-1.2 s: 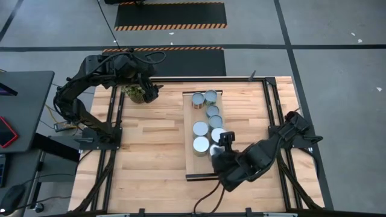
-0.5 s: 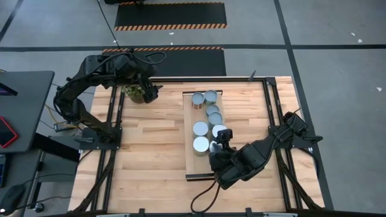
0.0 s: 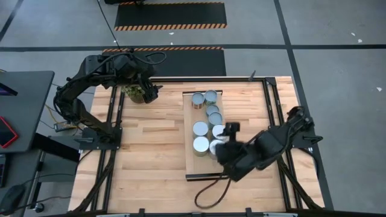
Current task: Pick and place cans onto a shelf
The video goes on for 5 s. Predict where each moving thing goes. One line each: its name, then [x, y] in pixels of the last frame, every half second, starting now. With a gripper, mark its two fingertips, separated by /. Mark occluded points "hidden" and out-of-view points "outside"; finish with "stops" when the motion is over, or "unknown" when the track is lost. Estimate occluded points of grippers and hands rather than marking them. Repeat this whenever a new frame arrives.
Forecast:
robot's left gripper: [154, 68]/[162, 86] [155, 68]/[162, 86] [154, 68]/[162, 86] [164, 86]/[167, 104] [166, 103]/[170, 119] [157, 104]/[165, 115] [144, 98]/[153, 106] [136, 99]/[143, 104] [141, 105]/[145, 107] [144, 110]/[146, 110] [146, 113]/[149, 118]
robot's right gripper: [217, 154]/[217, 137] [233, 134]/[236, 118] [225, 127]/[229, 113] [225, 121]/[230, 107] [229, 118]/[234, 104] [230, 108]/[237, 97] [237, 104]/[241, 95] [242, 103]/[244, 98] [247, 103]/[248, 100] [245, 109]/[245, 106] [241, 114]/[243, 108]

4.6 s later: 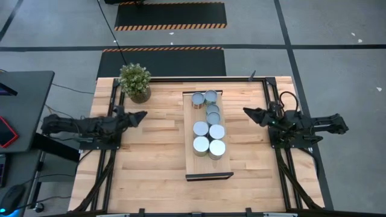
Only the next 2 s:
robot's left gripper: [145, 111]/[147, 112] [146, 112]/[149, 119] stops
robot's right gripper: [244, 110]/[244, 108] [240, 117]/[243, 107] stops

